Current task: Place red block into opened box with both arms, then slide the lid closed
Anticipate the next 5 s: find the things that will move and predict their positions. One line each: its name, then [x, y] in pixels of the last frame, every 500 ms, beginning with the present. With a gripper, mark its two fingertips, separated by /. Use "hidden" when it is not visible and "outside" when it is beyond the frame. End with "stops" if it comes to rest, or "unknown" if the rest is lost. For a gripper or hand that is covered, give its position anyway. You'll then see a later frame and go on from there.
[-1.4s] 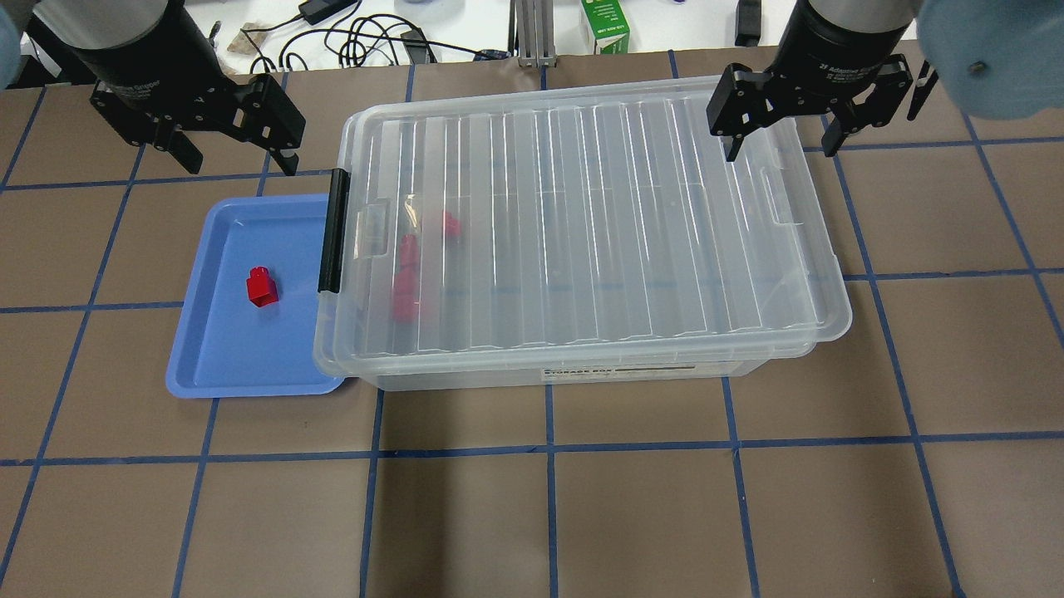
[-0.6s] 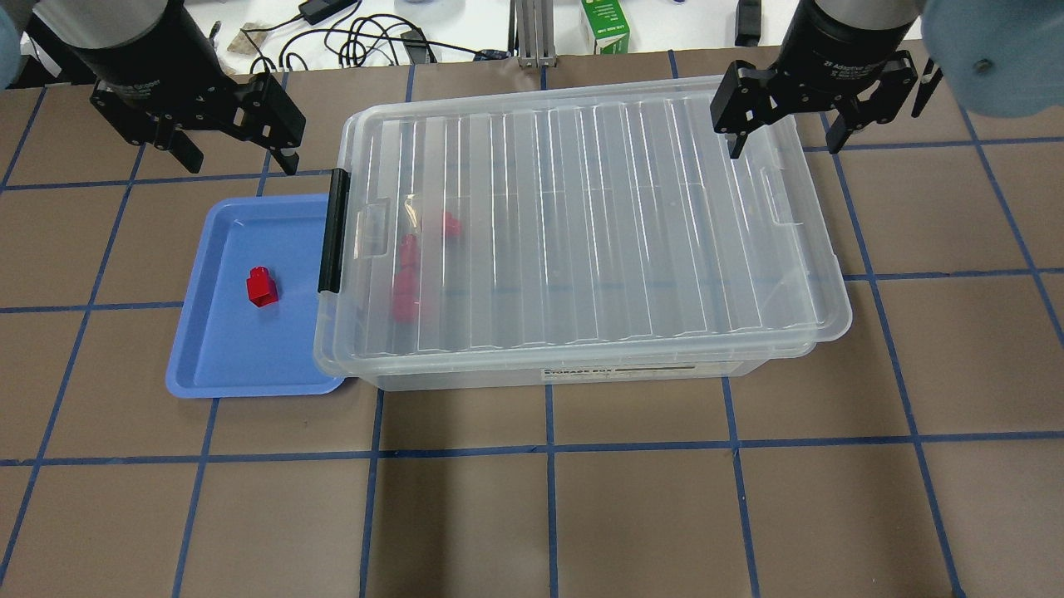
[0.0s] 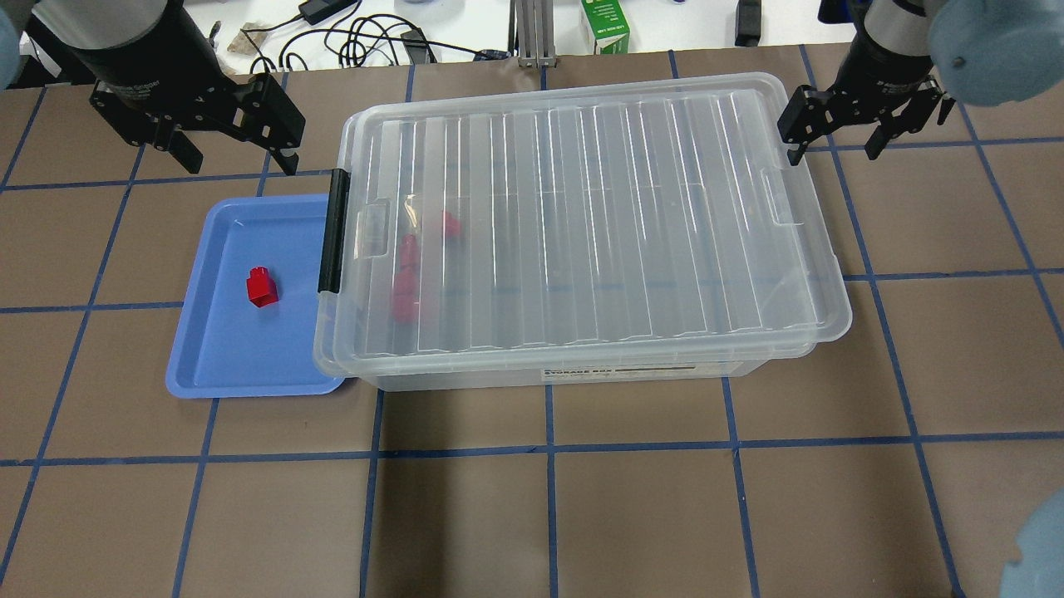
clear plastic lid: [574, 218] [590, 217] [606, 216] [623, 215] [644, 214] [672, 213] [695, 211] [711, 211] [719, 212] [724, 212] [728, 213]
robot's left gripper: [203, 166]/[291, 167] [203, 166]/[291, 167] [203, 166]/[291, 167] [204, 166]/[292, 167] [206, 167]/[293, 168] [188, 192]/[269, 190] [170, 250]/[238, 238] [202, 277]/[258, 260] [225, 294]/[278, 277] [234, 306]/[284, 287] [251, 294]/[273, 286]
robot's right gripper: [794, 161]/[866, 155] [786, 184]/[852, 178] [804, 181]/[870, 172] [827, 178]/[893, 169] [849, 173]/[916, 165] [876, 171]/[944, 165] [904, 171]/[973, 167] [919, 171]/[989, 168] [933, 173]/[1004, 172] [937, 171]/[1008, 170] [959, 123]/[1038, 121]

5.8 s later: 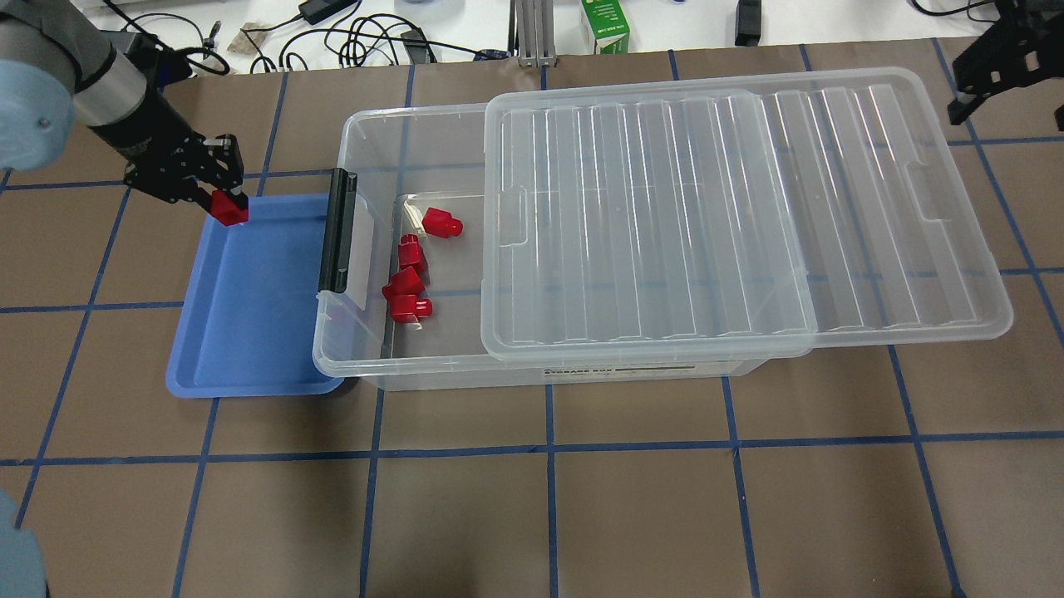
red block: [228, 206] [301, 182] [366, 219] [389, 251] [455, 306] [467, 306] stops
robot's left gripper: [221, 214]/[244, 207] [294, 180]/[321, 179] [357, 223]/[382, 222] [381, 253]/[405, 253] [377, 257]/[414, 256] [350, 217]/[411, 214] [292, 171]/[369, 168] [211, 155]/[296, 152] [243, 157]/[327, 157] stops
robot's right gripper: [957, 117]/[1055, 123] [792, 130]/[888, 139] [746, 142]/[840, 153] stops

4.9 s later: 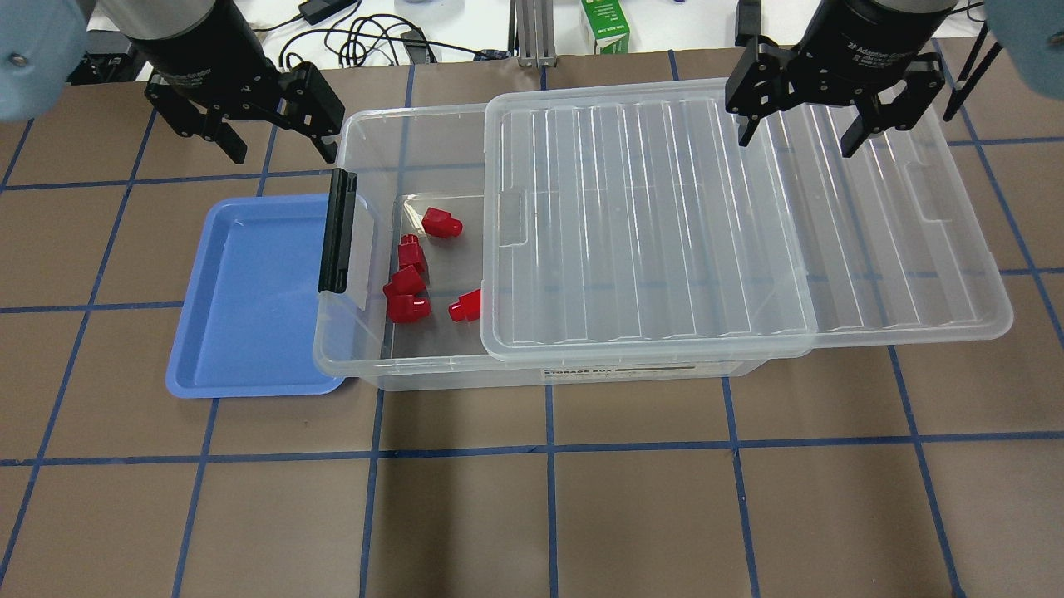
clear plastic lid: [728, 213] [728, 213] [728, 213] [728, 213] [728, 213] [728, 213] [726, 212] [709, 211] [664, 214] [619, 216] [589, 218]
robot's right gripper: [745, 140]/[839, 150] [745, 139]/[839, 150] [802, 113]/[897, 119] [1012, 108]/outside [1040, 166]/outside [1007, 204]/outside [985, 209]/[1054, 211] [949, 203]/[1019, 206] [910, 198]/[980, 200] [844, 191]/[914, 194] [825, 191]/[894, 193]

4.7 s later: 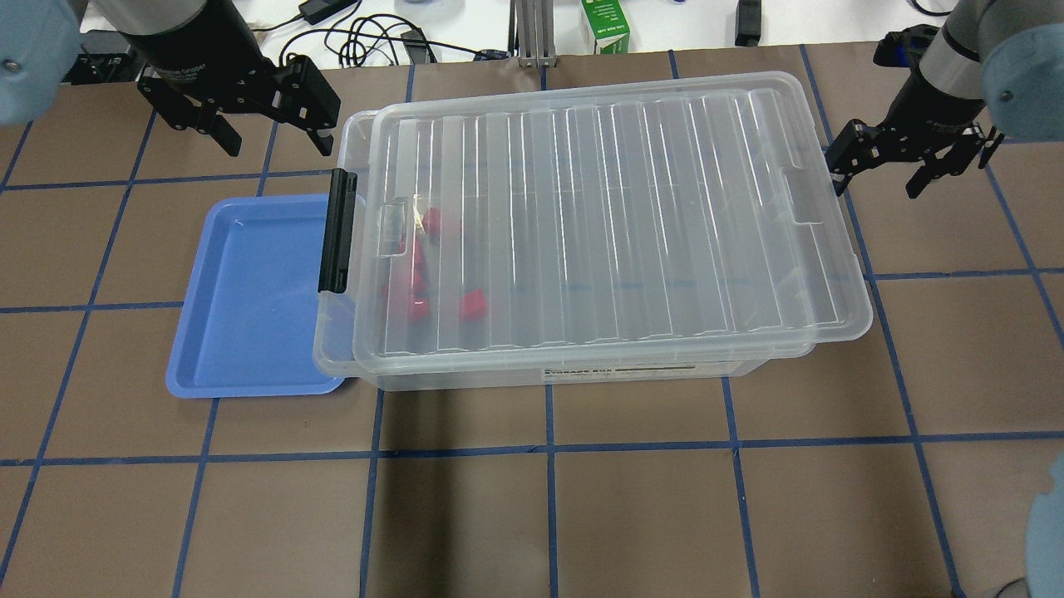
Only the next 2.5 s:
clear plastic lid: [600, 218] [581, 219] [569, 219] stops
robot's right gripper: [830, 191]/[900, 193] [816, 192]/[885, 192] [819, 175]/[890, 173] [852, 134]/[937, 129] [769, 161]/[861, 160] [741, 168]/[834, 169]

